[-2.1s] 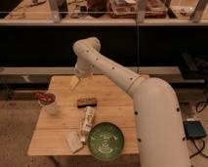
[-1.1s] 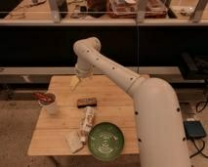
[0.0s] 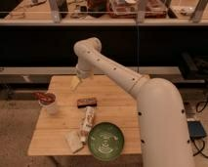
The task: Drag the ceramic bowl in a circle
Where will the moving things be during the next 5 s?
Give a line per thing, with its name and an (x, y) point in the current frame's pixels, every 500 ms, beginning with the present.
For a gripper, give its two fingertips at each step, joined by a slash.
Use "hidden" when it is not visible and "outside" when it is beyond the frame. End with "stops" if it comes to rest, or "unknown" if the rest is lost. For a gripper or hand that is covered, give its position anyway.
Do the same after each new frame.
green ceramic bowl: (106, 142) (106, 142) (106, 142) (106, 142) (106, 142) (106, 142) (106, 140) (104, 131) (103, 123) (112, 117) (123, 112)
white drink carton: (87, 123) (87, 123) (87, 123) (87, 123) (87, 123) (87, 123) (86, 123) (81, 121) (76, 120) (75, 119) (74, 119)
robot's right gripper: (90, 80)/(74, 90) (97, 93)/(81, 106) (111, 116)/(93, 129) (112, 118)/(94, 130) (113, 119)/(98, 131) (118, 119)/(106, 131) (112, 124)/(108, 128) (105, 122)/(104, 123) (111, 117)/(110, 117) (125, 105)/(125, 105) (137, 107)/(136, 107)

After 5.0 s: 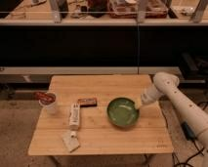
green ceramic bowl: (123, 112) (129, 133) (107, 146) (86, 131) (104, 118) (122, 110) (133, 129) (116, 146) (114, 132) (111, 118) (111, 109)
white drink carton: (74, 119) (74, 119) (74, 119) (69, 117) (65, 116) (62, 116) (62, 116) (62, 116) (61, 115) (60, 115) (59, 114)
flat white sponge: (71, 141) (71, 141) (71, 141) (66, 140) (65, 140) (65, 140) (65, 140) (65, 140) (62, 138) (60, 137) (58, 136)
robot's right gripper: (137, 107)/(136, 107) (143, 128)/(142, 128) (124, 135)/(122, 136) (101, 119)/(100, 119) (112, 107)/(111, 107) (138, 106)/(137, 106) (152, 126)/(151, 127) (128, 141)/(127, 141) (100, 132)/(99, 132) (109, 109)/(108, 110) (127, 104)/(126, 104)

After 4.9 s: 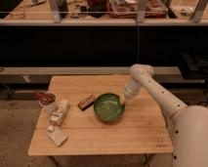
green ceramic bowl: (109, 108) (120, 117) (123, 128) (102, 133) (88, 119) (108, 110) (126, 115) (118, 135) (93, 140) (98, 125) (114, 113)
robot's right gripper: (123, 103)/(122, 103) (138, 113)/(137, 113) (139, 123)/(138, 123) (119, 123)/(117, 124) (104, 110)/(103, 110) (121, 105)/(120, 105) (141, 114)/(140, 114) (138, 131)/(136, 131) (109, 132)/(107, 132) (103, 114)/(102, 114) (130, 109)/(129, 109)

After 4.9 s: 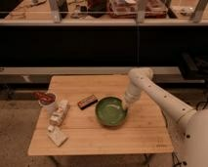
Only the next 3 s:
green ceramic bowl: (111, 112) (125, 118) (124, 130) (107, 132) (95, 127) (100, 115) (111, 110)
robot's right gripper: (126, 108)/(125, 108) (141, 115)/(140, 115) (141, 124)/(139, 124) (125, 127)/(124, 127) (107, 116)/(106, 117) (113, 107)/(112, 107) (135, 111)/(134, 111)

